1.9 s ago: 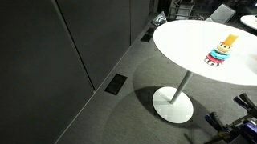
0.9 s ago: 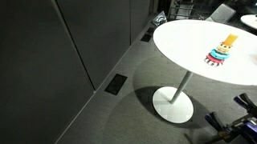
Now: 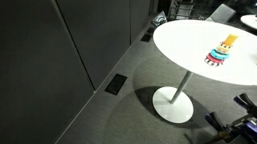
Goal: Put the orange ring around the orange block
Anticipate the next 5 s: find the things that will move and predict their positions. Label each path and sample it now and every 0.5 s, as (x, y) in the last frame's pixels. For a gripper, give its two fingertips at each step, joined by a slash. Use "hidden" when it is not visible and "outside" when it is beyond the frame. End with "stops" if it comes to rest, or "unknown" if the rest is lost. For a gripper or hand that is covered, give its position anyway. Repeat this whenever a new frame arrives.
gripper: outside outside outside outside outside outside outside/(255, 55) stops

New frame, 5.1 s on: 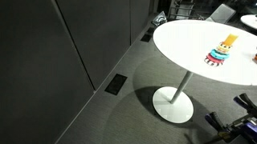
gripper: outside/(255, 56) outside/(255, 55) outside outside outside outside/(255, 46) outside/(255, 45) outside/(254, 49) outside/(250, 52) outside/(250, 52) outside/(252, 55)

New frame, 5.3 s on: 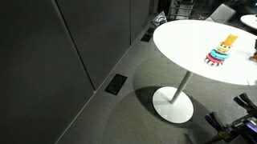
orange ring: (255, 58) (255, 46) (255, 38) (255, 30) (255, 27) (255, 27) (250, 27) (244, 27) (240, 28) (240, 29) (241, 30)
gripper: outside/(254, 54) outside/(255, 45) outside/(255, 35) (255, 29)/(253, 29) (255, 27)/(254, 27) (255, 27)/(254, 27) (247, 27)/(245, 27) (239, 29)/(237, 29) (237, 28)/(235, 29) (236, 29)/(234, 30) (237, 31)/(235, 31)

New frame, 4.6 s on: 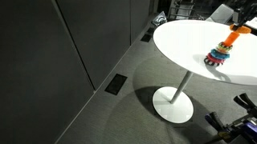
orange ring: (240, 29) (241, 30) (241, 31) (240, 31) (237, 30) (235, 30) (234, 30) (235, 31) (235, 33) stops
gripper: (236, 30)/(234, 30) (237, 31)/(235, 31) (238, 32)/(236, 32) (237, 32)/(235, 33) (233, 31)/(231, 32) (231, 31)/(229, 31) (231, 31)/(229, 31) (232, 32)/(230, 32) (233, 32)/(230, 33) (238, 30)/(227, 32) (240, 29)/(226, 31)

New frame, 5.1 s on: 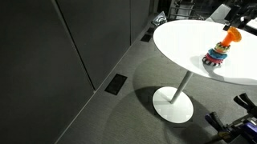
gripper: (240, 29)/(225, 31) (237, 29)/(224, 29) (235, 29)/(222, 29) (233, 31)/(221, 31) (232, 33)/(220, 33) (232, 33)/(220, 33) (233, 30)/(221, 30) (232, 27)/(220, 26) (232, 26)/(220, 26) (231, 28)/(219, 28) (229, 31)/(217, 31)

